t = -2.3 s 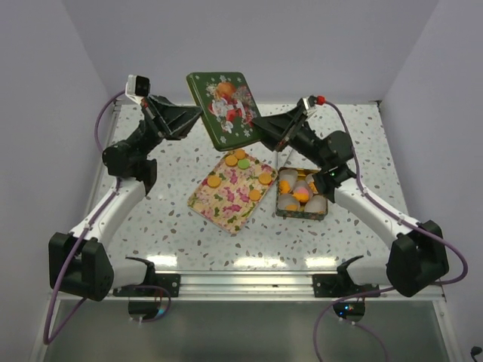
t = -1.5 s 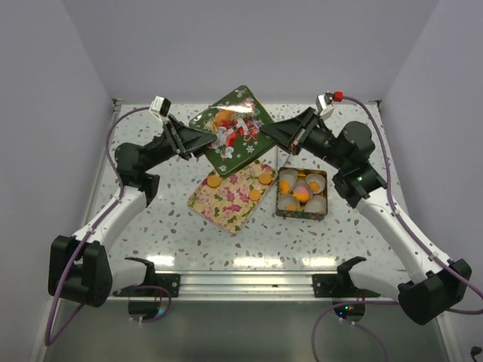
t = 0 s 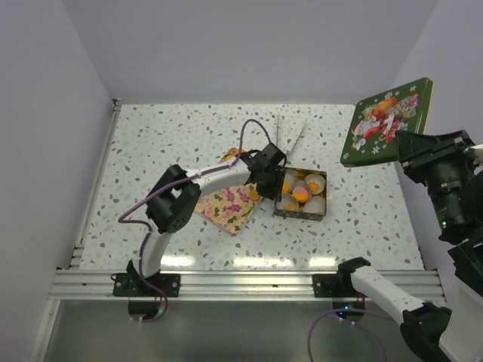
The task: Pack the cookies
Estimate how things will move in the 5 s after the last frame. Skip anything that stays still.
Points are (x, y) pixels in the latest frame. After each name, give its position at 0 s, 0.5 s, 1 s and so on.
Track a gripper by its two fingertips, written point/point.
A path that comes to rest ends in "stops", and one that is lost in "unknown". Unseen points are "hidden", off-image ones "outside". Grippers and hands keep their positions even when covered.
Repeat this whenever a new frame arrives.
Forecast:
green Christmas tin lid: (386, 123) (369, 122) (346, 131) (302, 159) (276, 171) (266, 192) (266, 201) (266, 205) (264, 207) (253, 203) (248, 200)
square tin with cookies in paper cups: (300, 194) (292, 197) (261, 200) (247, 201) (249, 204) (250, 205) (250, 205) (250, 205) (250, 205) (250, 205) (246, 204)
floral tray with cookies: (232, 192) (229, 191) (209, 186) (192, 183) stops
robot's left gripper: (274, 199)/(280, 201) (266, 197)/(269, 198) (230, 204)/(232, 204) (222, 211)/(225, 211) (222, 210)/(234, 209) (196, 202)/(220, 197) (204, 210)/(225, 207) (206, 212)/(228, 208) (208, 213)/(229, 210) (210, 213)/(230, 210) (211, 218)/(231, 215)
robot's right gripper: (400, 128)/(403, 132) (379, 123)/(383, 126) (364, 126)/(367, 129) (311, 163)/(313, 165) (294, 165)/(295, 168) (278, 199)/(279, 201) (279, 203)/(280, 205) (283, 210)/(285, 216) (281, 215)/(286, 226) (268, 210)/(276, 223) (259, 204)/(271, 220)

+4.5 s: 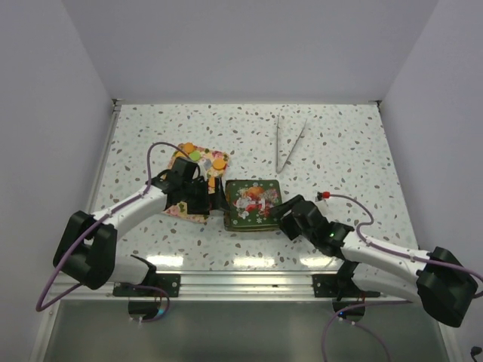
green Christmas tin lid: (253, 204) (248, 200) (244, 200) (244, 201) (249, 202) (251, 203) (251, 203) (251, 203) (245, 200) (241, 199) (241, 199)
square tin with cookies in paper cups: (250, 205) (246, 204) (244, 204) (244, 204) (244, 204) (244, 204) (244, 204) (244, 204) (242, 204) stops
robot's right gripper: (269, 210)/(277, 223) (259, 205)/(271, 221) (252, 205)/(269, 221) (250, 212)/(272, 225) (255, 212)/(279, 223) (268, 202)/(291, 213) (280, 206)/(284, 208) (289, 219)/(289, 219) (273, 219)/(273, 219) (267, 218)/(267, 218) (265, 219)/(265, 219)

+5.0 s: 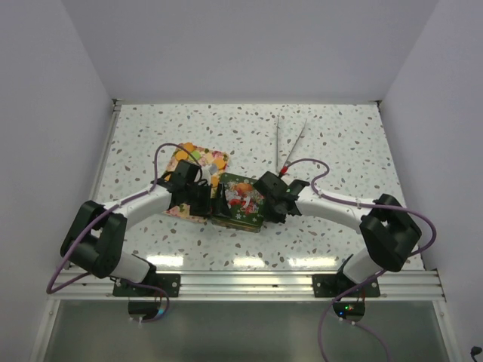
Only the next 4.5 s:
robot's left gripper: (212, 216)/(231, 216) (205, 208)/(224, 206) (209, 207)/(218, 206) (207, 205)/(218, 203) (191, 205)/(212, 201) (182, 193)/(204, 188) (167, 177)/(191, 170) (132, 190)/(160, 183) (135, 195)/(161, 190) (145, 176)/(170, 176)
robot's right gripper: (265, 219)/(265, 219) (263, 217)/(263, 217) (263, 217)/(263, 217) (264, 217)/(264, 217) (263, 213)/(264, 214) (261, 192)/(276, 196) (266, 179)/(292, 177) (284, 194)/(308, 186) (269, 188)/(294, 180) (256, 180)/(282, 171)

